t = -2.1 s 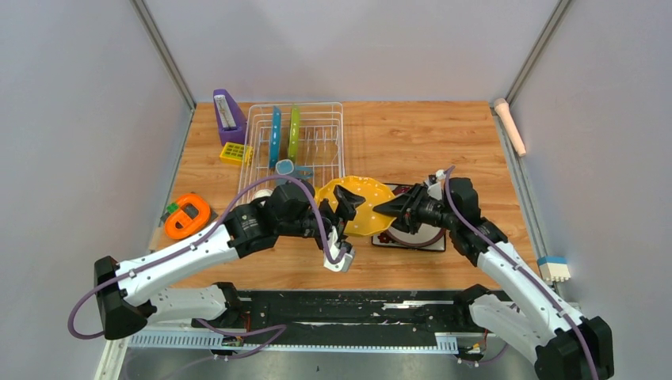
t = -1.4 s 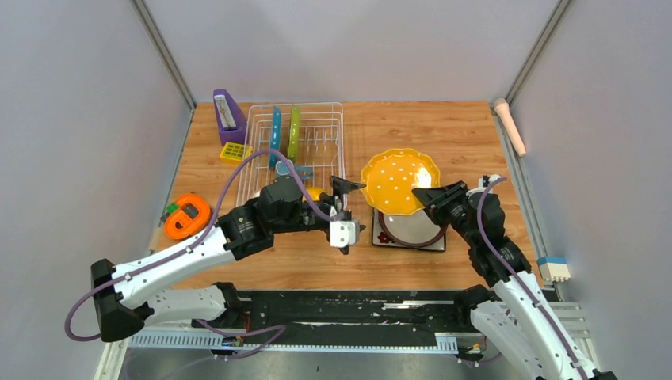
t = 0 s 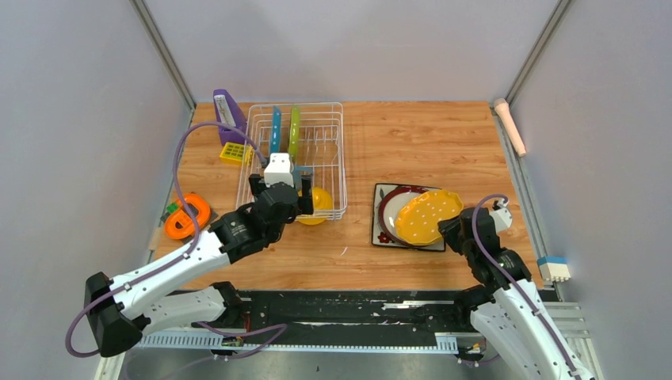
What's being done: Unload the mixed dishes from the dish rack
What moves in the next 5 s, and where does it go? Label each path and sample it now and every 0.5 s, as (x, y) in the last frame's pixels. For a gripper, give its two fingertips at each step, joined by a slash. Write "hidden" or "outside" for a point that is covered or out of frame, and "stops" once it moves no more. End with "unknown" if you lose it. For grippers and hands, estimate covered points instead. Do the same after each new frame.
yellow dotted plate: (428, 216) (426, 214) (423, 210) (418, 212) (412, 215) stops
robot's left gripper: (275, 189)/(308, 190) (274, 189)/(307, 189) (275, 189)/(308, 189) (275, 190)/(307, 190) (274, 191)/(306, 192) (274, 192)/(306, 193) (277, 182)/(310, 183) (282, 143)/(313, 143) (289, 116)/(311, 118) (289, 122)/(306, 124) (291, 124)/(299, 125)
robot's right gripper: (441, 224)/(445, 229) (438, 221)/(442, 226) (435, 217)/(440, 223) (432, 220)/(439, 230) (426, 215)/(440, 234) (424, 211)/(446, 233) stops

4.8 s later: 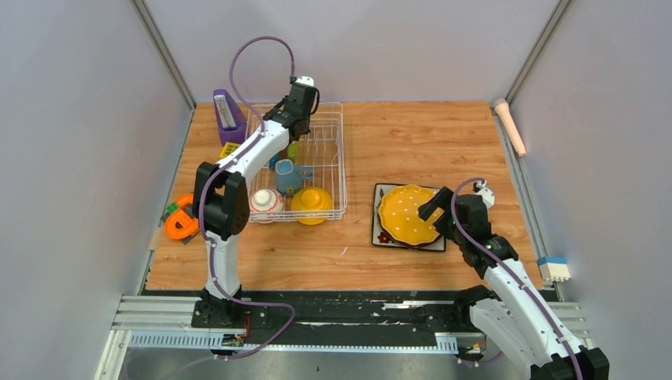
green dotted plate: (294, 133) (294, 133) (291, 129) (293, 123) (312, 141) (342, 179) (368, 210) (374, 198) (379, 198) (382, 200) (394, 190)
robot's left gripper: (291, 124)/(299, 125) (291, 124)/(299, 125) (287, 112)/(296, 113) (291, 110)/(299, 111) (328, 120)/(334, 127) (365, 189)/(364, 199) (370, 221)/(367, 229) (377, 214)/(375, 221) (384, 213)/(382, 220) (387, 207)/(384, 221) (399, 203)/(390, 234)
robot's right gripper: (421, 208)/(445, 225) (421, 208)/(445, 225) (421, 209)/(445, 226) (421, 208)/(445, 226) (423, 206)/(447, 224) (418, 177)/(438, 196) (393, 192)/(408, 211) (398, 197)/(414, 216) (399, 198)/(409, 212) (403, 196)/(405, 201) (413, 196)/(415, 200)

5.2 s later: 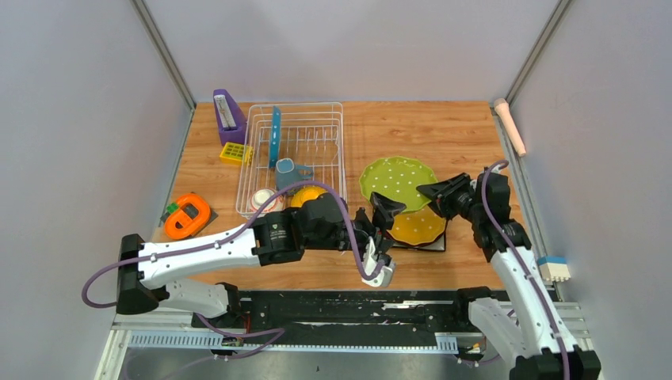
green dotted plate: (399, 185) (411, 183) (419, 202) (422, 215) (417, 211) stops
robot's left gripper: (406, 209)/(394, 243) (389, 168)/(400, 203) (311, 163)/(342, 171) (276, 174)/(309, 175) (269, 178)/(303, 178) (269, 178)/(302, 178) (264, 180)/(298, 179) (252, 173)/(284, 169) (259, 143)/(290, 140) (254, 129)/(283, 128) (265, 129)/(285, 130)
robot's right gripper: (419, 187)/(421, 193) (428, 184)/(430, 189) (441, 210)/(444, 215) (442, 219)/(445, 223) (435, 212)/(439, 217) (427, 208)/(442, 224) (431, 207)/(450, 227) (432, 208)/(450, 228) (427, 208)/(445, 226) (439, 204)/(457, 222) (443, 204)/(460, 223)

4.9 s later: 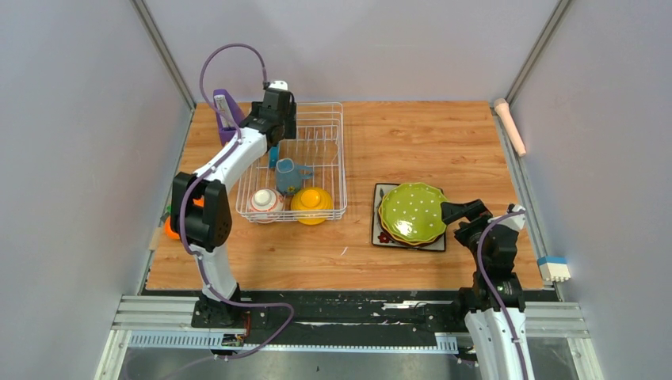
blue dotted plate: (275, 136) (275, 136) (275, 136) (275, 136) (272, 127) (277, 121) (341, 180) (346, 221) (350, 231) (359, 226) (364, 222)
robot's left gripper: (262, 130)/(286, 130) (270, 132)/(285, 133) (273, 136)/(281, 136) (273, 135)/(281, 136) (269, 121)/(277, 122) (280, 115)/(288, 117) (341, 183)/(342, 191) (338, 227)/(335, 236) (345, 241)/(341, 248) (354, 237)/(350, 243) (360, 233)/(356, 240)
robot's right gripper: (443, 203)/(460, 222) (444, 205)/(461, 225) (444, 206)/(461, 225) (443, 207)/(461, 227) (443, 208)/(460, 228) (445, 209)/(462, 229) (444, 196)/(462, 218) (415, 197)/(428, 220) (403, 208)/(412, 235) (387, 226)/(399, 253) (375, 225)/(385, 247)

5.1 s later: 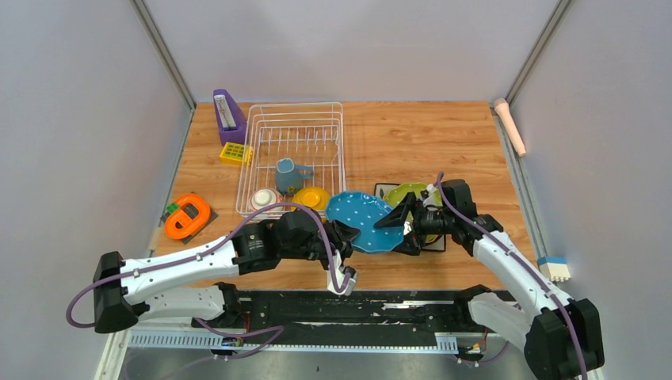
blue dotted plate: (364, 222) (363, 217) (371, 202) (398, 192) (424, 206) (425, 209) (425, 212) (424, 212) (418, 210) stops
robot's left gripper: (360, 233)/(356, 240) (361, 228)/(357, 238) (376, 208)/(368, 241) (349, 209)/(356, 247) (305, 176)/(336, 198) (271, 169)/(305, 167) (264, 179)/(296, 173) (266, 179)/(298, 174) (266, 179)/(299, 174) (269, 180)/(301, 176) (274, 177)/(305, 171)
robot's right gripper: (375, 225)/(384, 245) (383, 222)/(384, 227) (391, 208)/(392, 213) (413, 202)/(414, 207) (438, 217)/(441, 222) (441, 226)/(444, 231) (440, 226)/(443, 231) (437, 222)/(440, 229) (434, 214)/(444, 235) (432, 206)/(449, 230) (431, 202)/(455, 221)

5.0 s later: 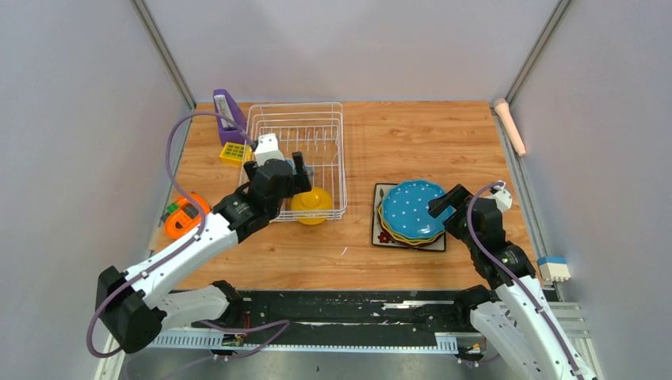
blue mug: (291, 176) hidden (291, 176) (291, 176) (291, 176) hidden hidden hidden hidden hidden (360, 161)
robot's left gripper: (274, 177)/(305, 171) (293, 178)/(320, 166) (291, 180)/(309, 161) (291, 180)/(304, 161) (289, 181)/(300, 165) (290, 181)/(298, 169) (295, 182)/(299, 174) (297, 178)/(299, 175) (291, 171)/(293, 168) (327, 161)/(331, 160) (359, 178)/(361, 179)
robot's right gripper: (431, 202)/(455, 221) (432, 204)/(455, 222) (432, 206)/(455, 223) (432, 206)/(455, 223) (432, 207)/(455, 223) (431, 207)/(455, 224) (431, 207)/(455, 224) (431, 207)/(455, 224) (432, 207)/(455, 224) (424, 205)/(445, 220) (398, 192)/(406, 198)

